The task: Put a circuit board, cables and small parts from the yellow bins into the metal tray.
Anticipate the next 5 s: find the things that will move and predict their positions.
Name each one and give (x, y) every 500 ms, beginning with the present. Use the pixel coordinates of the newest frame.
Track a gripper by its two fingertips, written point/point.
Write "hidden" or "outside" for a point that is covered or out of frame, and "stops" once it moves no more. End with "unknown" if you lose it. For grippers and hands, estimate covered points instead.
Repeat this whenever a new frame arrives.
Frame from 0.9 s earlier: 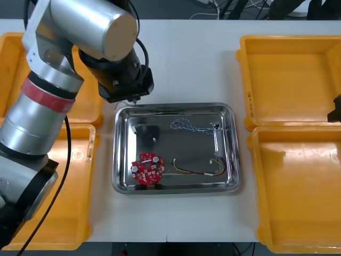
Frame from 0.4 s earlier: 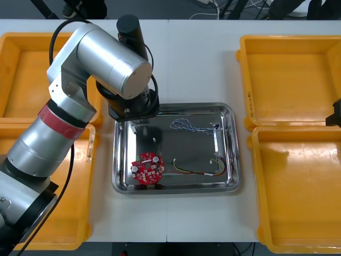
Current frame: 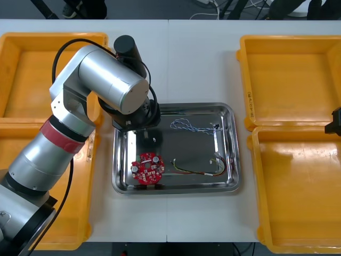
short black cable with white connectors: (136, 130) hidden hidden hidden (143, 137) stops
robot's left gripper: (146, 124)/(142, 124) (152, 130)/(148, 131) (153, 133)/(150, 133) (158, 131)/(145, 134) (158, 123)/(141, 126) (135, 105)/(117, 111) (85, 89)/(66, 96) (45, 96)/(26, 100) (30, 122)/(10, 126) (30, 143)/(11, 145) (31, 146)/(11, 149)
robot's right gripper: (326, 131)/outside (325, 142)/outside (323, 141)/outside (321, 143)/outside (321, 146)/(340, 148) (322, 145)/outside (323, 145)/outside stops

